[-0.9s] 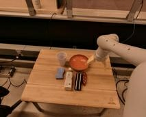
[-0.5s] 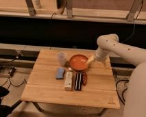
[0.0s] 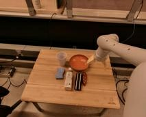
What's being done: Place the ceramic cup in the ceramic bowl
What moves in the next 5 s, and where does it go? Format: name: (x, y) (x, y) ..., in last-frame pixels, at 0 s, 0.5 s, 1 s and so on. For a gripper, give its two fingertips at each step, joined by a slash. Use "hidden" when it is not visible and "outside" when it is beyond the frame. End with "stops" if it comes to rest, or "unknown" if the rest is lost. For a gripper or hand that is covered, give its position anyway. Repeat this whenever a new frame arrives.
robot's right gripper: (88, 65)/(103, 66) (88, 65)/(103, 66) (88, 64)/(102, 66) (84, 62)/(99, 64) (72, 57)/(87, 56) (65, 55)/(79, 54) (63, 54)/(77, 53) (57, 52)/(71, 50) (61, 54)/(74, 54) (60, 54)/(73, 54) (60, 56)/(73, 57)

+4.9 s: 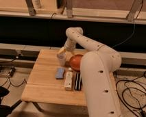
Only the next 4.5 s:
translucent white cup: (62, 59) (62, 59) (62, 59) (61, 52) (66, 50) (76, 51) (79, 54) (78, 58) (77, 57) (78, 59)
robot's right gripper: (60, 56)/(73, 57) (60, 56)/(72, 58) (62, 58)/(67, 58) (63, 53)/(64, 53) (72, 49)/(72, 49) (82, 51)/(83, 51) (83, 55)/(84, 56) (82, 60)/(83, 60) (78, 57)/(85, 60) (75, 56)/(87, 61)

